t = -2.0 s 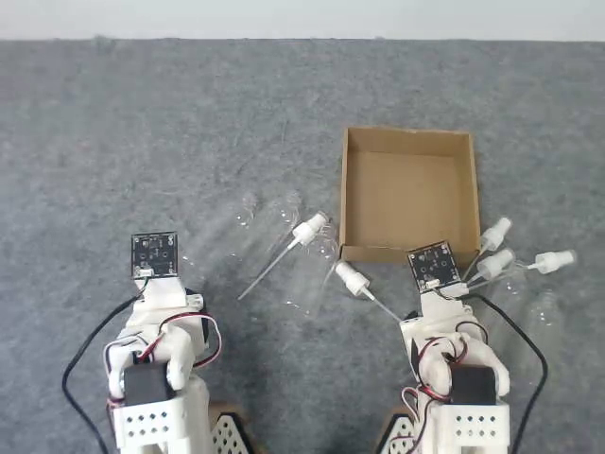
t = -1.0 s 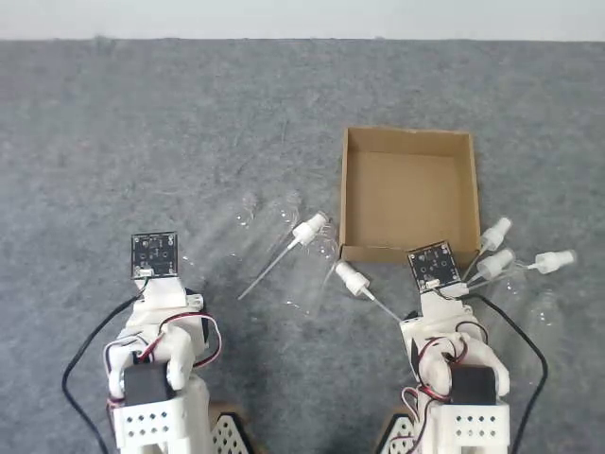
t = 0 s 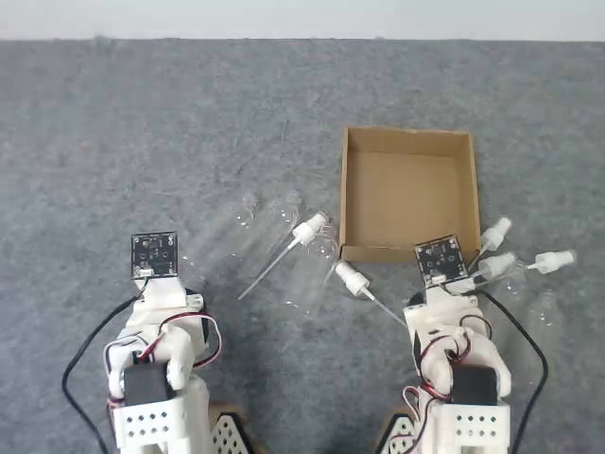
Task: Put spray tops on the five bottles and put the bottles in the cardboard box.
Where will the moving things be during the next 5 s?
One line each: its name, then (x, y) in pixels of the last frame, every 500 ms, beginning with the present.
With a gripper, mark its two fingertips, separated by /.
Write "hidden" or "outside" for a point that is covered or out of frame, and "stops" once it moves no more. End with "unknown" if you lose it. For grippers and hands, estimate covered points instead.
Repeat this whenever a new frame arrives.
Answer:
white spray top: (535, 267) (535, 267) (535, 267) (534, 261) (529, 234) (524, 207) (444, 203) (305, 230) (269, 253) (270, 274) (270, 283)
right gripper: (431, 279)/(442, 276) (493, 254)/(513, 263) (543, 237)/(569, 256) (545, 242)/(567, 266) (538, 213)/(558, 231) (531, 184)/(548, 197) (447, 178)/(464, 185) (303, 205)/(320, 208) (307, 209)/(327, 212) (410, 188)/(436, 187) (466, 197)/(496, 193)

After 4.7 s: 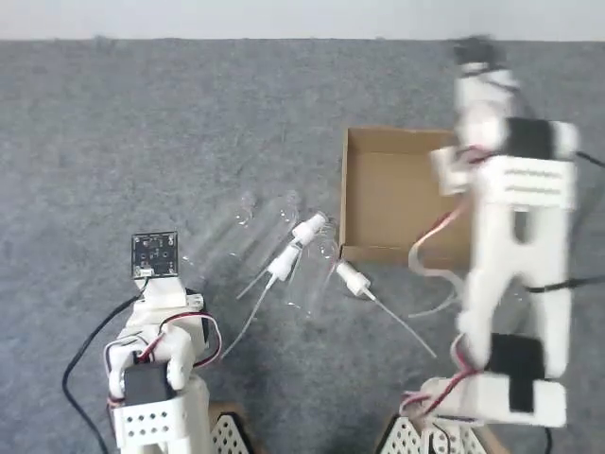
cardboard box: (409, 196) (411, 195) (409, 195) (409, 195) (408, 195) (400, 185) (393, 173) (392, 150) stops
right gripper: (452, 180)/(480, 178) (475, 208)/(506, 203) (472, 208)/(501, 201) (464, 217)/(493, 209) (465, 219)/(487, 217) (461, 202)/(475, 205) (449, 185)/(460, 189) (450, 167)/(461, 171) (462, 185)/(479, 192) (473, 203)/(496, 213) (485, 220)/(513, 235)

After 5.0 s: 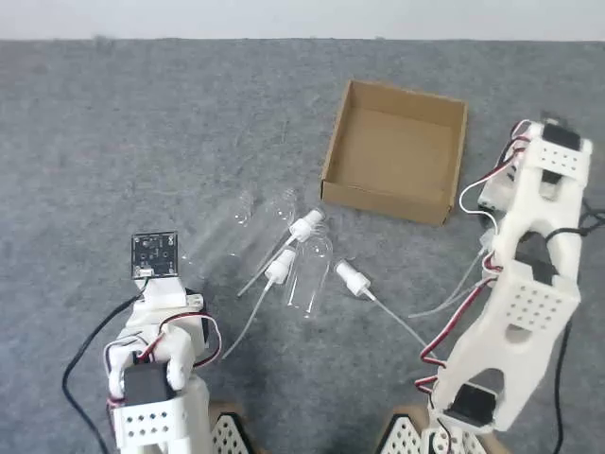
white spray top: (483, 251) (482, 246) (457, 224) (388, 234) (295, 240) (275, 258) (281, 262) stops
right gripper: (485, 220)/(513, 235) (484, 219)/(504, 228) (457, 198)/(474, 203) (379, 209)/(396, 208) (286, 215)/(303, 214) (273, 225)/(298, 225) (320, 213)/(346, 215) (397, 249)/(424, 247) (345, 288)/(370, 273) (341, 287)/(365, 271) (346, 285)/(361, 275)

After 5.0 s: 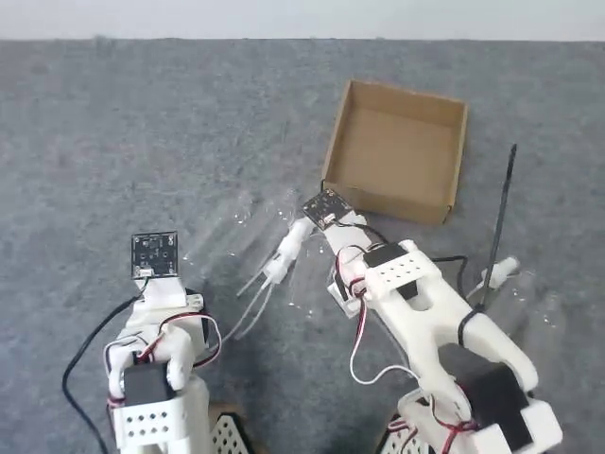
white spray top: (366, 302) (365, 252) (304, 242) (298, 267) (291, 292) stops
white spray top: (483, 284) (483, 284) (483, 284) (483, 284) (483, 284) (483, 284) (483, 284) (483, 288) (472, 279) (443, 252) (401, 244)
clear plastic bottle: (311, 270) (309, 270) (309, 270) (319, 273) (328, 276) stops
right gripper: (346, 285)/(361, 275) (350, 232)/(366, 225) (299, 218)/(316, 218) (334, 218)/(355, 215) (369, 218)/(395, 212) (503, 262)/(533, 262) (471, 265)/(506, 272) (482, 266)/(506, 275) (477, 255)/(494, 264) (446, 227)/(463, 234) (407, 216)/(426, 221)

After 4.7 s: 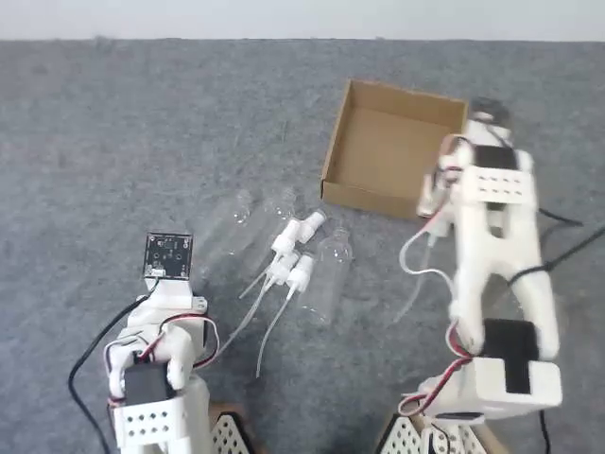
white spray top: (432, 241) (380, 247) (327, 252) (296, 255) stops
clear plastic bottle: (505, 311) (505, 311) (505, 311) (505, 311) (505, 311) (505, 311) (465, 300) (416, 286) (386, 261) stops
right gripper: (434, 216)/(451, 222) (388, 216)/(410, 219) (343, 217)/(369, 216) (406, 221)/(436, 222) (497, 288)/(529, 292) (487, 303)/(528, 313) (445, 291)/(483, 296) (399, 276)/(432, 274) (370, 250)/(403, 248) (392, 245)/(428, 243) (503, 300)/(539, 301)

